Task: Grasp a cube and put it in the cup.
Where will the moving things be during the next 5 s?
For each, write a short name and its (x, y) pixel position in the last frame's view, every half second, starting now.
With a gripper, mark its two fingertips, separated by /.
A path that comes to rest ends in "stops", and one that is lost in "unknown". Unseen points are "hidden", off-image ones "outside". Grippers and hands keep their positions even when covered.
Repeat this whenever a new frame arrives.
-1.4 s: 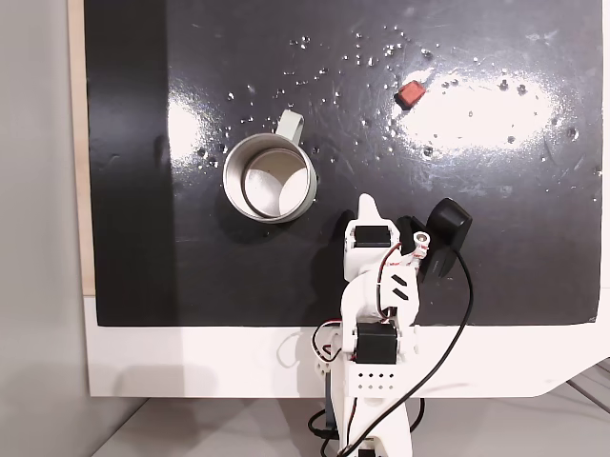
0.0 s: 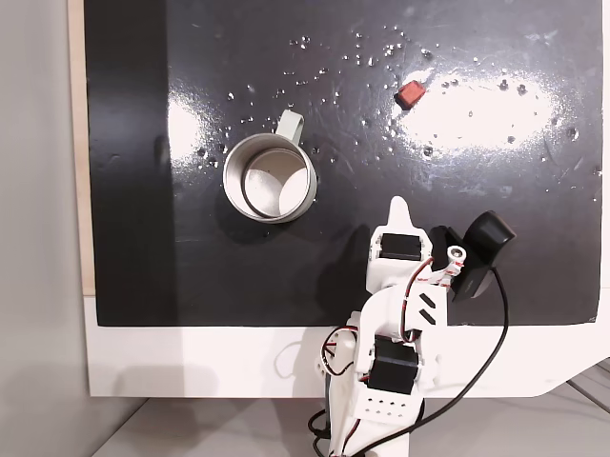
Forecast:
gripper: (402, 200)/(402, 200) (442, 158)/(442, 158) (450, 131)/(450, 131) (421, 126)/(421, 126) (427, 109)/(427, 109) (418, 98)/(418, 98) (414, 85)/(413, 84) (411, 90)/(407, 74) (415, 97)/(407, 61) (407, 116)/(398, 84) (413, 114)/(404, 82)

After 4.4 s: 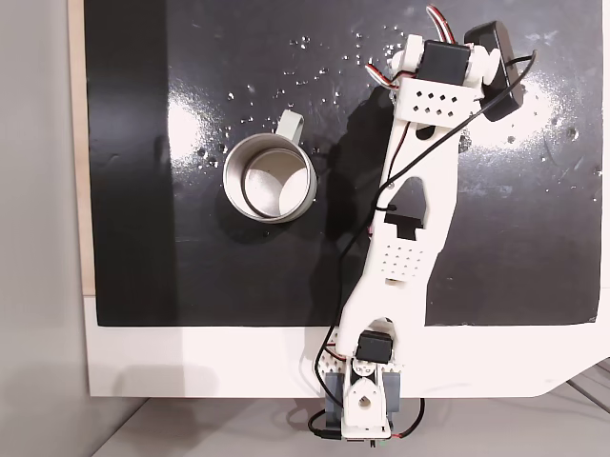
gripper: (410, 110)/(400, 77) (411, 113)/(402, 81) (415, 119)/(407, 88) (416, 119)/(412, 103) (418, 119)/(415, 106) (429, 109)/(426, 95) (441, 92)/(438, 75) (441, 84)/(438, 66) (365, 91)/(359, 74) (302, 133)/(292, 118) (295, 170)/(285, 158)

